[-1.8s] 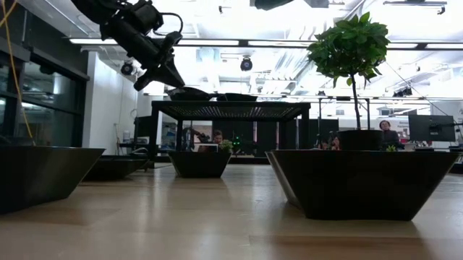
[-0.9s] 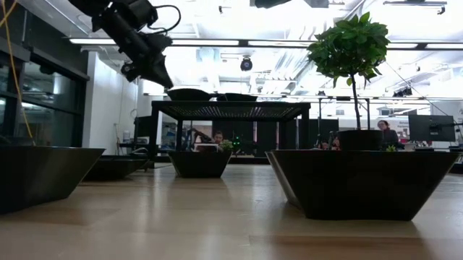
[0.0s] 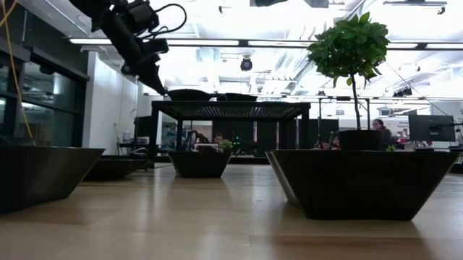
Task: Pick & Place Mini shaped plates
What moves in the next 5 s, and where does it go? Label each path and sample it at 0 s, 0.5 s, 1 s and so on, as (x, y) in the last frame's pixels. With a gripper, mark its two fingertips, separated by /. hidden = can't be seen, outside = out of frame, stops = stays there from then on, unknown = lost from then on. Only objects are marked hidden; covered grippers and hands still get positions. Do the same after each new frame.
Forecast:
robot's left gripper: (164, 93)/(164, 93) (166, 100)/(167, 100) (172, 98)/(172, 98) (166, 92)/(166, 92) (165, 92)/(165, 92) (166, 92)/(166, 92) (170, 90)/(170, 89) (176, 84)/(176, 84) (209, 60)/(210, 59) (216, 85)/(217, 84) (218, 84)/(220, 83)

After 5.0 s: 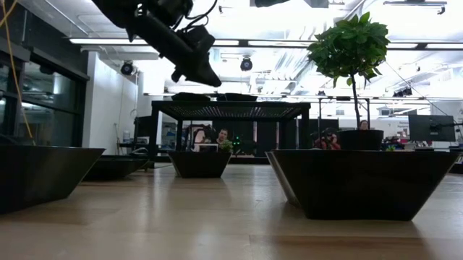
robot's left gripper: (218, 84)/(220, 83) (203, 76)/(203, 75) (187, 79)/(186, 79) (181, 102)/(178, 102) (186, 127)/(182, 128) (200, 111)/(192, 114) (201, 116)/(193, 122) (205, 138)/(198, 146) (204, 147)/(199, 156) (196, 151)/(192, 159) (193, 160)/(188, 169)
robot's right gripper: (259, 3)/outside (259, 2)/outside outside outside outside outside/(345, 4) (337, 13)/(348, 17) stops

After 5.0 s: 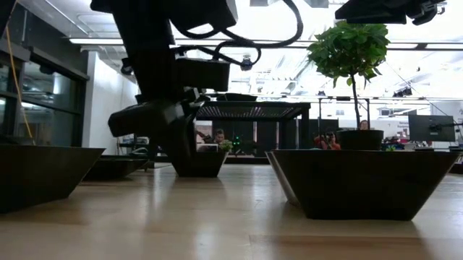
black hexagonal mini plate: (198, 164) (198, 164) (198, 164) (197, 164) (197, 164) (198, 162) (200, 153) (204, 133) (232, 46) (238, 48) (237, 63)
robot's left gripper: (193, 160)/(188, 169) (191, 160)/(189, 165) (191, 156)/(189, 160) (190, 154)/(187, 158) (189, 155)/(186, 159) (190, 157)/(188, 161) (188, 160)/(187, 160) (190, 131)/(190, 131) (222, 33)/(222, 33) (233, 38)/(233, 38) (229, 61)/(229, 61)

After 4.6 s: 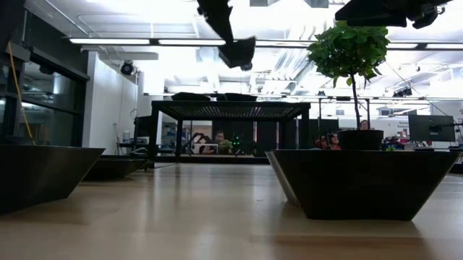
black hexagonal mini plate: (237, 53) (237, 65) (236, 76) (236, 87) (235, 90) (234, 99) stops
robot's left gripper: (231, 47)/(231, 47) (231, 64)/(231, 64) (234, 82)/(234, 82) (232, 83)/(232, 83) (231, 84)/(231, 84) (231, 83)/(232, 84) (229, 82)/(229, 82) (221, 35)/(220, 36) (162, 27)/(158, 29) (110, 30)/(104, 29) outside
robot's right gripper: (337, 16)/(348, 21) (337, 17)/(348, 22) (337, 17)/(348, 22) (337, 18)/(348, 23) (337, 18)/(348, 23) (337, 18)/(348, 23) (337, 17)/(348, 23) outside/(360, 0) outside outside outside

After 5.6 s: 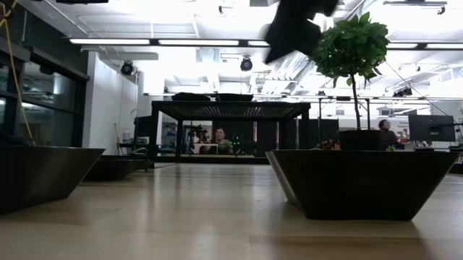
black hexagonal mini plate: (361, 183) (361, 183) (361, 183) (361, 183) (361, 183) (362, 183) (363, 183) (360, 175) (343, 133) (291, 77) (251, 46)
robot's right gripper: (262, 38)/(262, 59) (360, 113)/(366, 130) (389, 111)/(410, 132) (391, 156)/(417, 171) (382, 154)/(405, 168) (390, 175)/(407, 184) (383, 168)/(400, 178) (388, 171)/(397, 176) (378, 145)/(378, 145) (303, 69)/(303, 70) (262, 45)/(262, 46)

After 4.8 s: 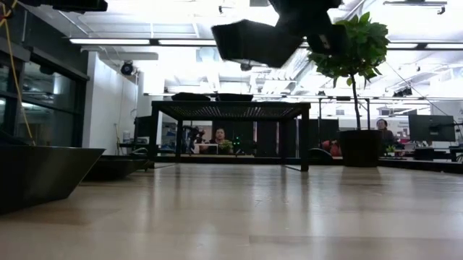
black hexagonal mini plate: (257, 44) (242, 48) (230, 56) (228, 75) (231, 86) (232, 90) (233, 93) (233, 97) stops
robot's left gripper: (104, 4)/(97, 2) (105, 4)/(97, 2) (105, 5)/(98, 3) (104, 9)/(97, 7) (103, 9)/(96, 7) (103, 9)/(96, 7) (102, 9)/(95, 6) (102, 8)/(94, 6) (101, 11)/(93, 9) (100, 14)/(92, 12) (73, 52)/(59, 49)
robot's right gripper: (272, 51)/(272, 52) (253, 45)/(253, 45) (239, 55)/(239, 55) (242, 72)/(242, 73) (244, 85)/(244, 85) (245, 86)/(245, 86) (243, 84)/(248, 88) (241, 80)/(247, 85) (239, 52)/(244, 57) (228, 22)/(232, 29) (253, 36)/(257, 40)

